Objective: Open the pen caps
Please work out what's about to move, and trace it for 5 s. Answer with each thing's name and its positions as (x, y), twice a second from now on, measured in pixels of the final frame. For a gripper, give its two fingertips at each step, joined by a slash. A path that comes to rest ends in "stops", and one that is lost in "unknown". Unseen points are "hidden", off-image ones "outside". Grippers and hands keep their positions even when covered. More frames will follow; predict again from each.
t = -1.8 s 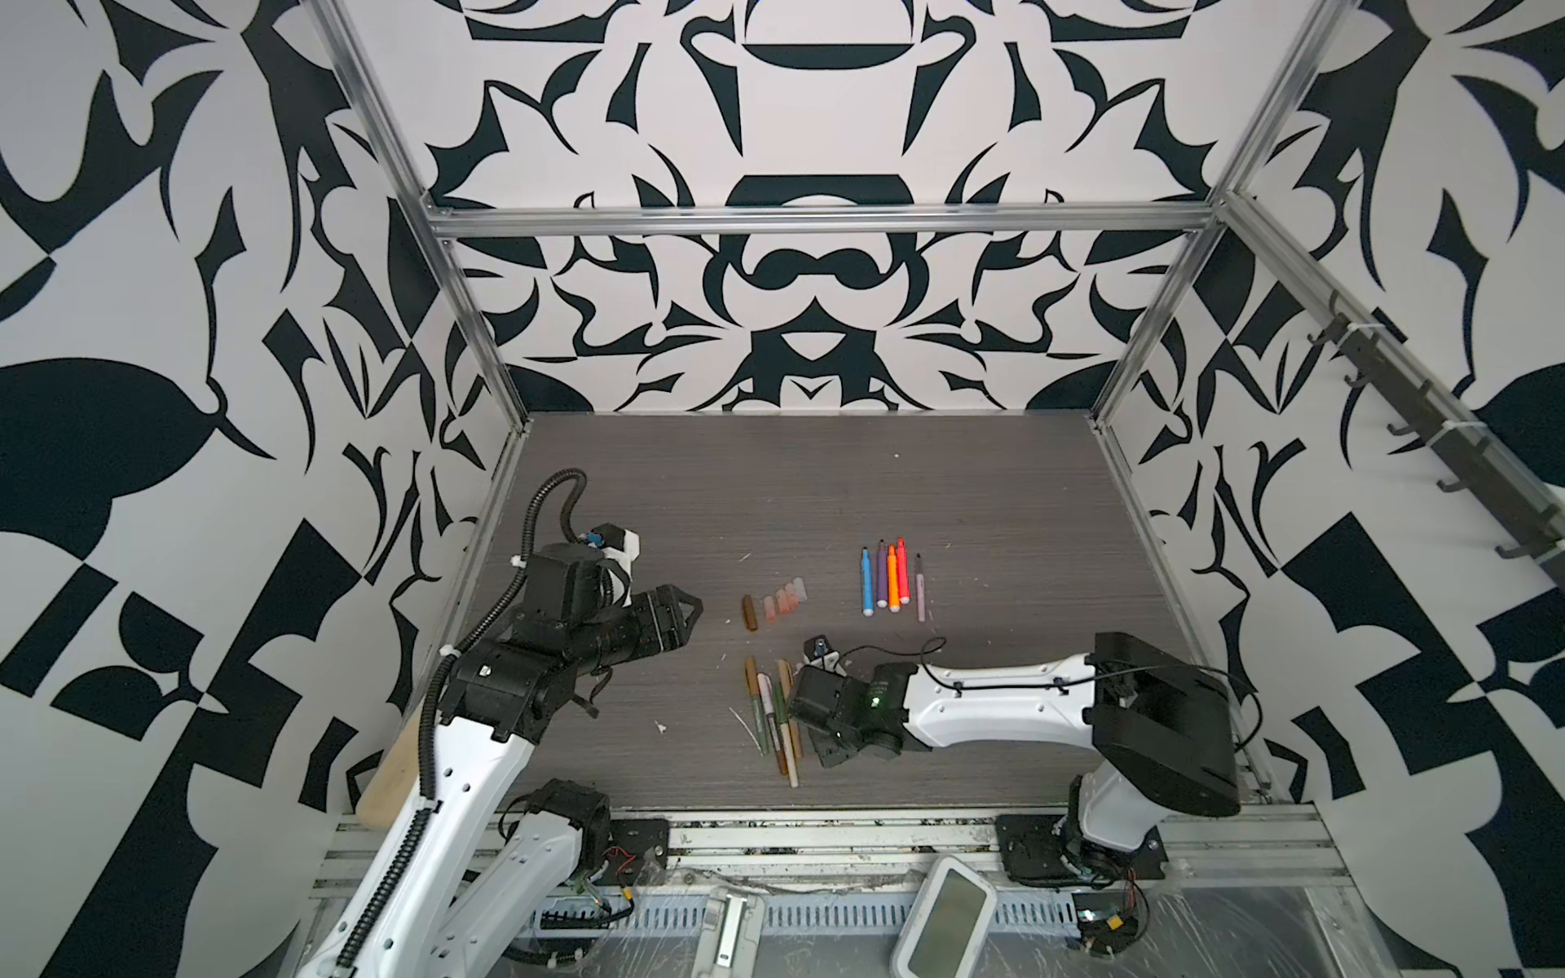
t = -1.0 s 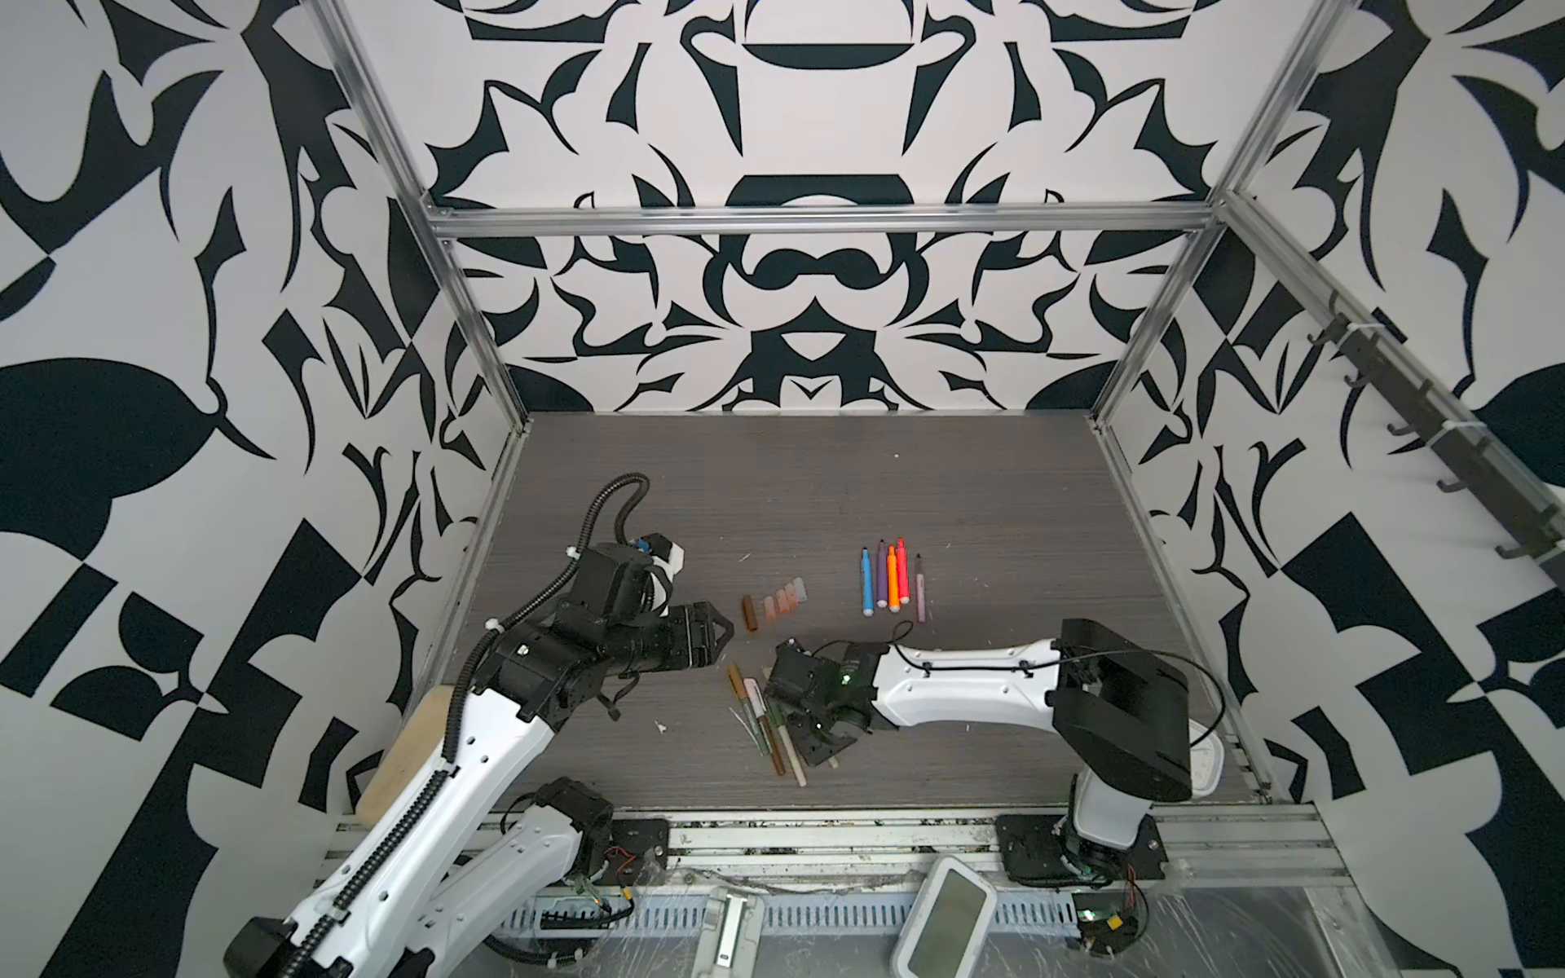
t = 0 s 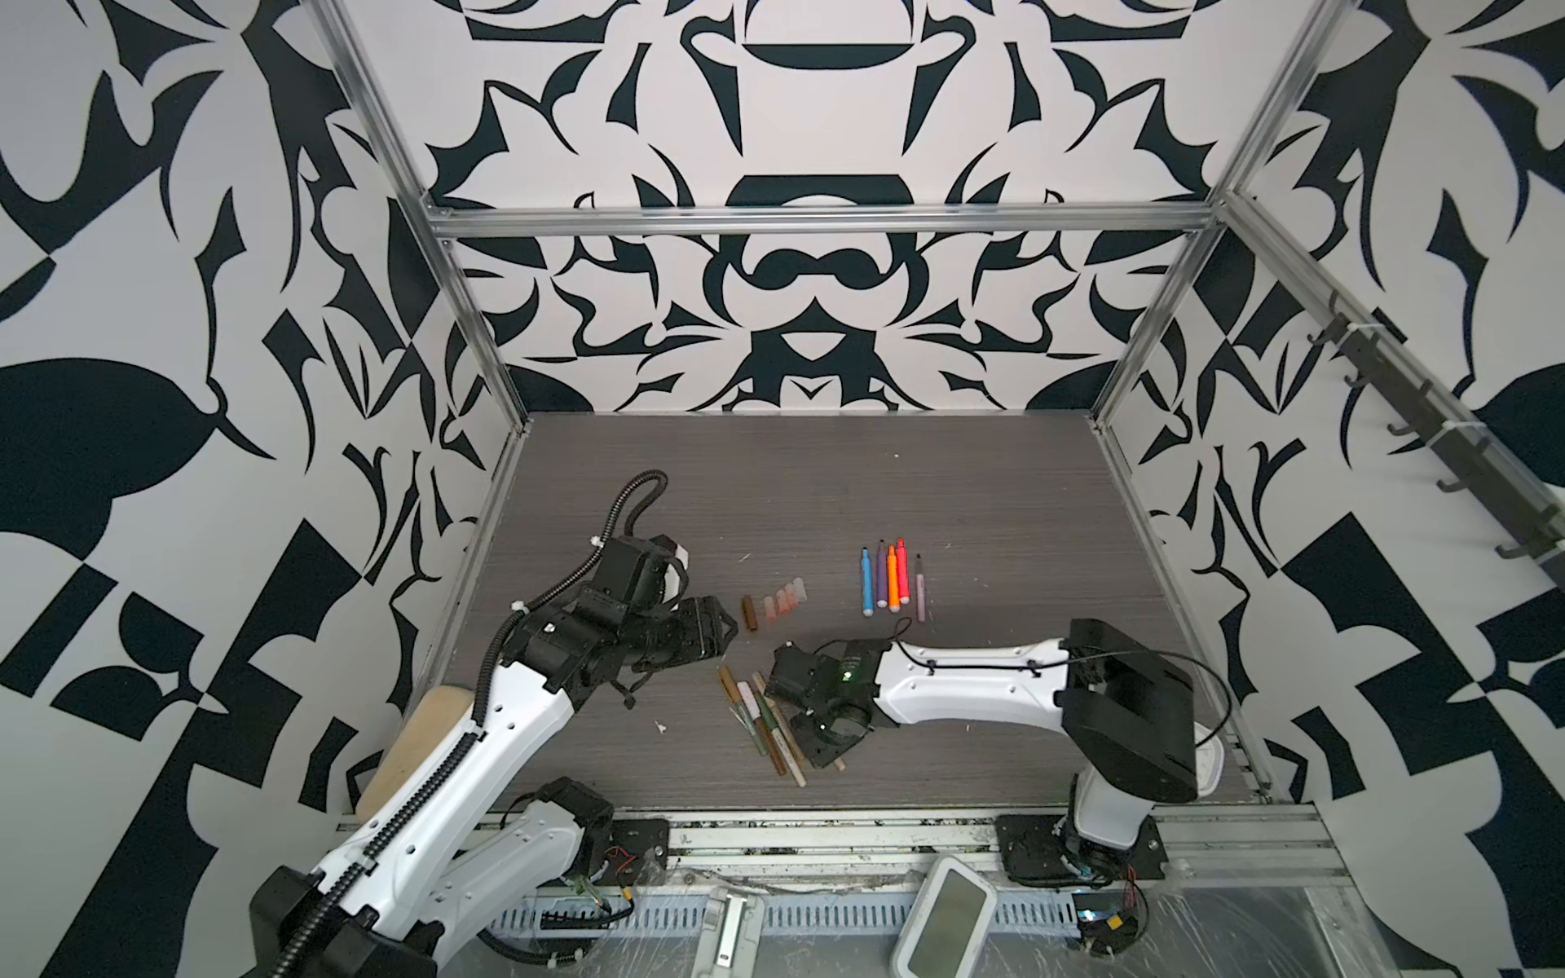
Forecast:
pinkish beige pen body: (822, 736) (812, 707) (807, 698) (807, 693) (811, 690) (832, 691) (853, 691) (867, 691) (870, 689) (873, 687) (944, 613)
pink pen cap: hidden (792, 658) (788, 650) (789, 649) (785, 646) (759, 635) (734, 625) (722, 619) (730, 619) stops
robot's left gripper: (698, 640)/(737, 629) (752, 663)/(785, 645) (772, 663)/(799, 647) (788, 645)/(795, 641) (792, 640)/(798, 636) (715, 513)/(721, 508) (700, 581)/(706, 577) (725, 614)/(731, 610) (732, 612)/(745, 605) (732, 609)/(747, 600) (715, 572)/(739, 562)
robot's right gripper: (820, 740)/(824, 736) (816, 714)/(821, 710) (801, 704)/(806, 701) (803, 702)/(820, 693) (807, 712)/(821, 706) (811, 708)/(816, 706) (854, 714)/(859, 713) (862, 717)/(867, 716) (866, 721)/(871, 720) (867, 719)/(873, 718) (944, 631)/(949, 631)

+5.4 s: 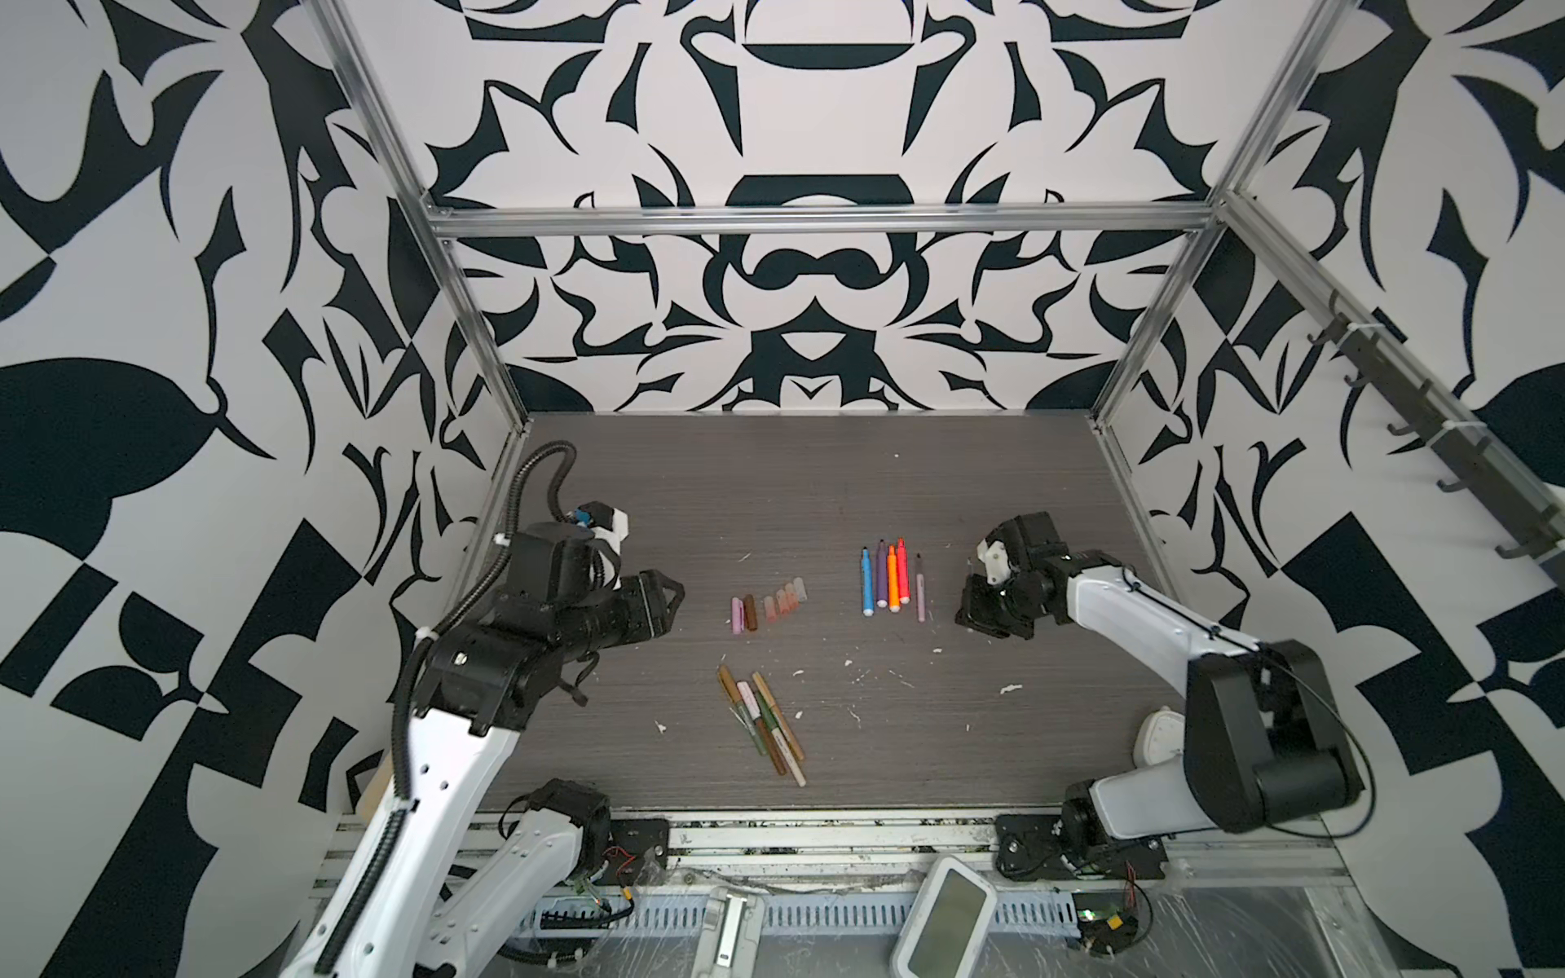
pinkish beige pen body: (963, 601) (932, 601) stops
tan pen body: (782, 721) (782, 721) (782, 721) (782, 721) (782, 721) hidden hidden hidden (782, 711) (784, 691) (790, 679)
tan pen cap: (760, 687) (760, 687) (760, 687) (760, 687) (760, 687) hidden hidden hidden (759, 675) (760, 652) (770, 640)
robot's left gripper: (649, 599)/(682, 592) (641, 618)/(675, 613) (640, 616)/(673, 611) (639, 615)/(672, 609) (635, 614)/(669, 608) (635, 614)/(668, 608) (635, 615)/(668, 608) (635, 615)/(668, 608) (655, 606)/(688, 595) (720, 607)/(750, 593) (749, 619)/(774, 608)
robot's right gripper: (956, 619)/(961, 621) (927, 608)/(945, 614) (917, 597)/(939, 604) (908, 598)/(929, 604) (820, 725)/(840, 715) (787, 735)/(802, 725) (795, 739)/(807, 731) (808, 734)/(813, 730) (801, 727)/(806, 724) (788, 721)/(793, 719) (792, 695)/(797, 693)

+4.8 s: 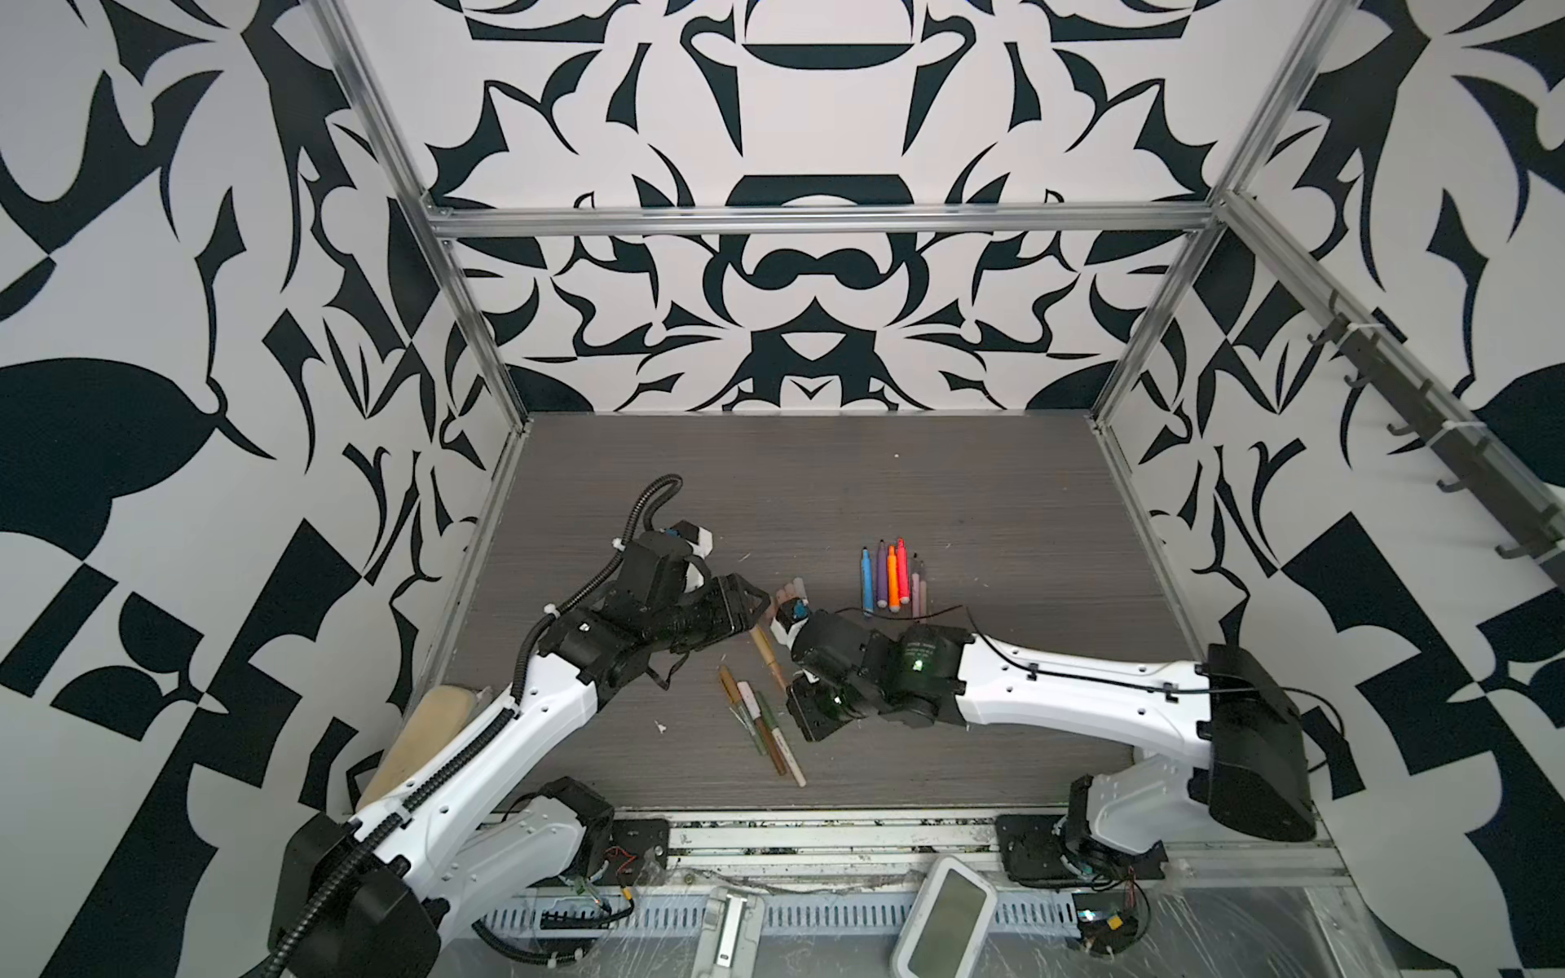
tan pen body: (785, 682) (793, 677) (796, 677) (797, 677) (797, 677) (797, 674) (799, 670) (808, 673) stops
tan pen cap: (763, 643) (774, 638) (776, 637) (778, 636) (780, 636) (782, 635) (776, 625) (744, 599) (712, 572) (712, 611) (721, 619)
robot's left gripper: (740, 613)/(769, 601) (758, 618)/(778, 610) (779, 614)/(782, 613) (779, 615)/(785, 612) (782, 620)/(788, 617) (784, 618)/(790, 615) (778, 593)/(784, 590) (713, 506)/(718, 502) (712, 564)/(718, 560) (712, 604)/(717, 601) (711, 614)/(727, 604)
robot's right gripper: (791, 706)/(795, 703) (793, 692)/(797, 689) (794, 690)/(799, 687) (792, 689)/(800, 685) (794, 688)/(798, 686) (793, 689)/(799, 686) (786, 673)/(791, 670) (814, 698)/(819, 696) stops

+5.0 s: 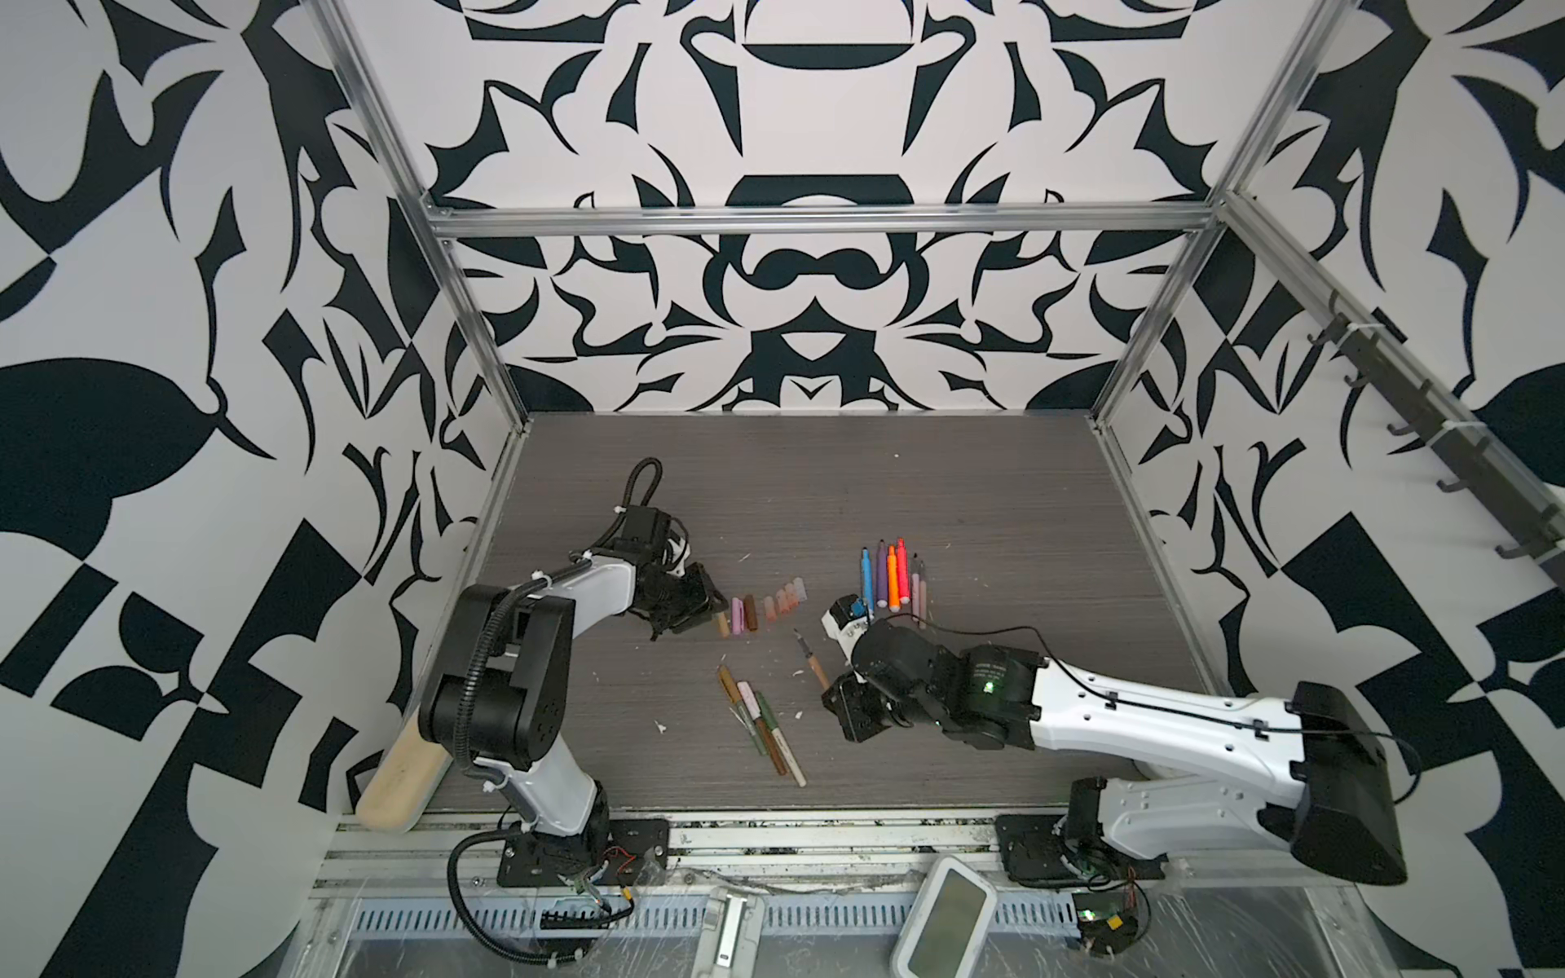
tan pen body: (819, 675) (819, 675) (885, 641) (976, 606) (954, 601) (933, 597) (931, 598) (934, 599) hidden hidden hidden
robot's left gripper: (711, 614)/(727, 604) (711, 615)/(730, 603) (705, 586)/(726, 574) (654, 622)/(684, 612) (640, 627)/(673, 617) (640, 628)/(673, 617) (640, 628)/(673, 617) (641, 628)/(674, 617) (649, 616)/(680, 605) (628, 610)/(663, 602) (623, 614)/(661, 606)
robot's right gripper: (824, 701)/(829, 699) (824, 701)/(830, 698) (882, 658)/(888, 657) (968, 619)/(973, 622) (949, 620)/(954, 622) (929, 611)/(940, 617) (926, 610)/(941, 618) (922, 605)/(940, 615) (861, 653)/(882, 651) (937, 600)/(957, 611) (854, 659)/(875, 658)

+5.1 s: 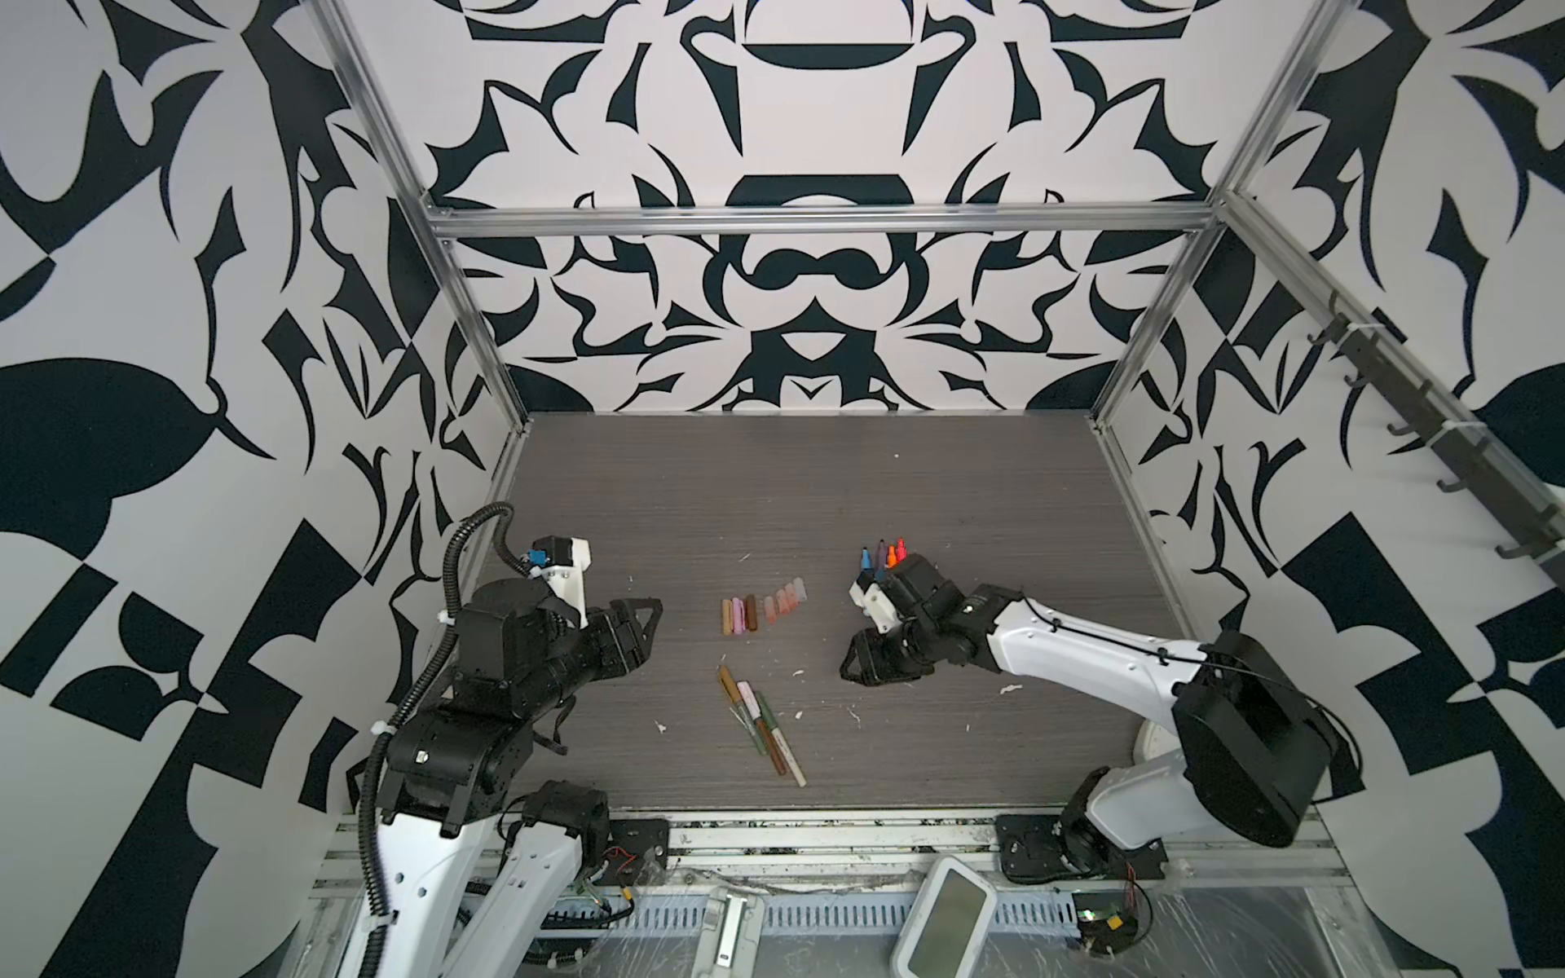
brown pen with pale pink cap: (760, 729) (760, 729) hidden hidden hidden hidden (832, 715) (835, 755) (836, 773) stops
green pen with ochre cap: (743, 709) (743, 709) hidden hidden (763, 704) (793, 692) (812, 685) stops
cream pen with green cap: (780, 738) (780, 738) (780, 738) (790, 738) (800, 738) (834, 728) (853, 719) stops
robot's right gripper: (842, 672)/(863, 670) (780, 721)/(800, 710) (749, 760)/(781, 733) (755, 748)/(783, 728) (787, 737)/(805, 726) (848, 722)/(864, 713) (854, 714)/(875, 702) (853, 722)/(871, 708) (842, 802)/(857, 775) (855, 790)/(868, 766) (840, 778)/(843, 774)

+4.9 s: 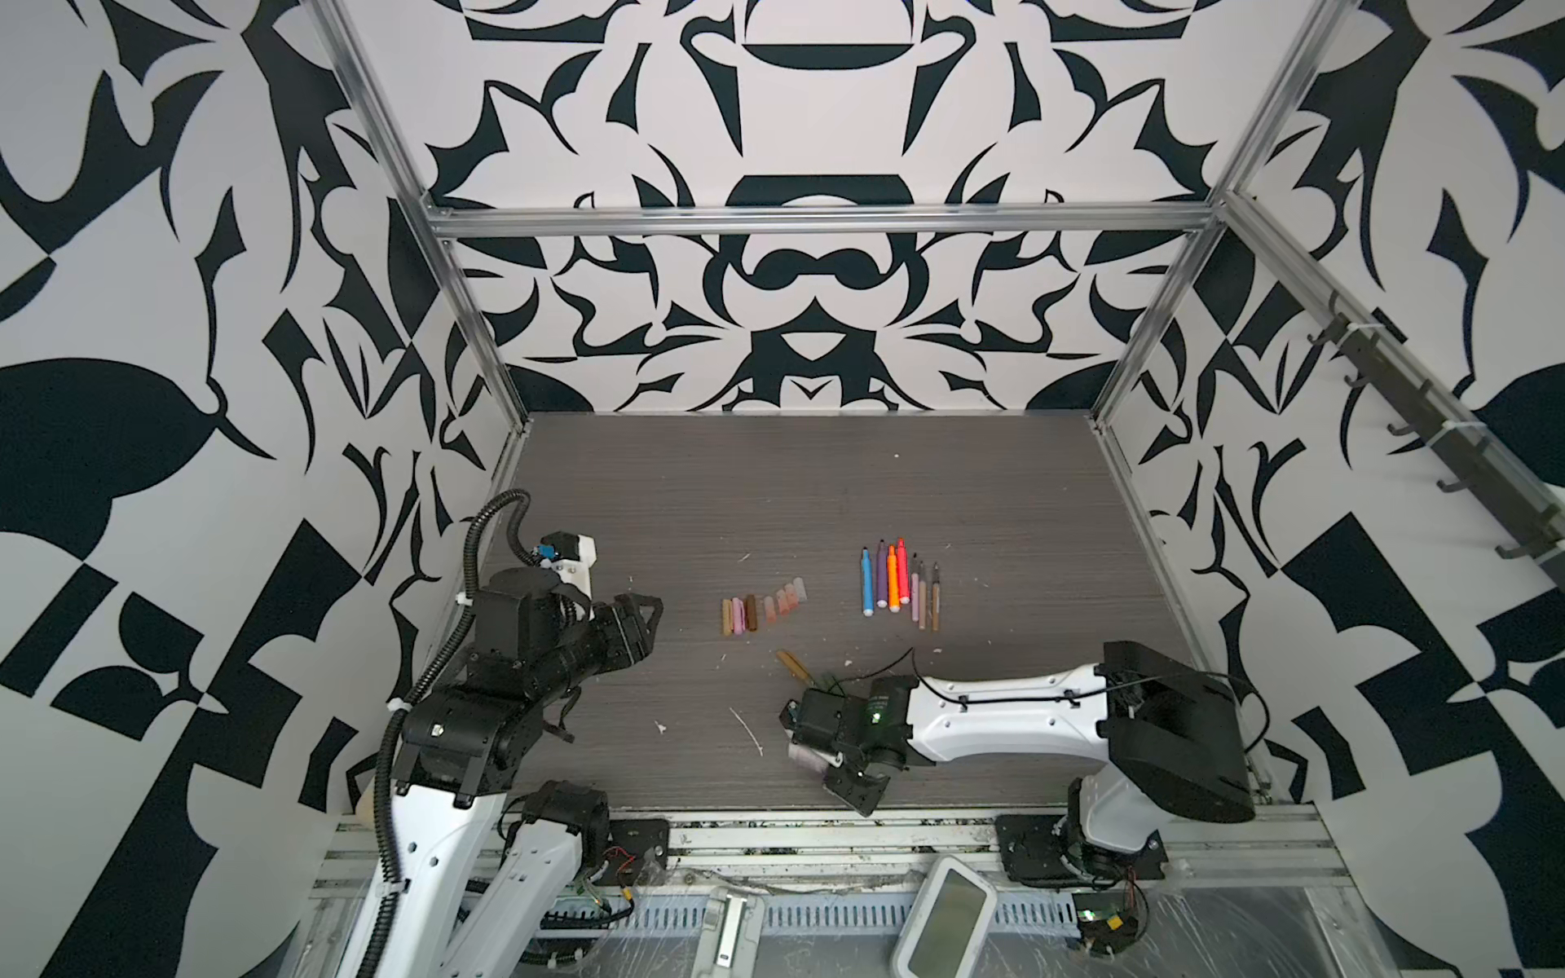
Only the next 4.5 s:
brown pen with pale pink cap: (834, 770) hidden hidden hidden hidden (807, 685) (825, 670) (815, 674) (803, 667) (812, 655)
robot's left gripper: (624, 614)/(661, 605) (624, 614)/(661, 605) (624, 614)/(662, 605) (624, 614)/(662, 605) (626, 614)/(663, 605) (621, 614)/(658, 604) (616, 613)/(654, 602) (618, 614)/(656, 603) (620, 613)/(657, 602) (665, 604)/(694, 588)
robot's right gripper: (850, 786)/(855, 777) (772, 748)/(775, 744) (776, 755)/(785, 745) (783, 761)/(786, 758) (801, 750)/(804, 746) (829, 719)/(833, 715) (843, 711)/(847, 708) (848, 712)/(852, 710) (813, 704)/(816, 701) (834, 694)/(837, 692)

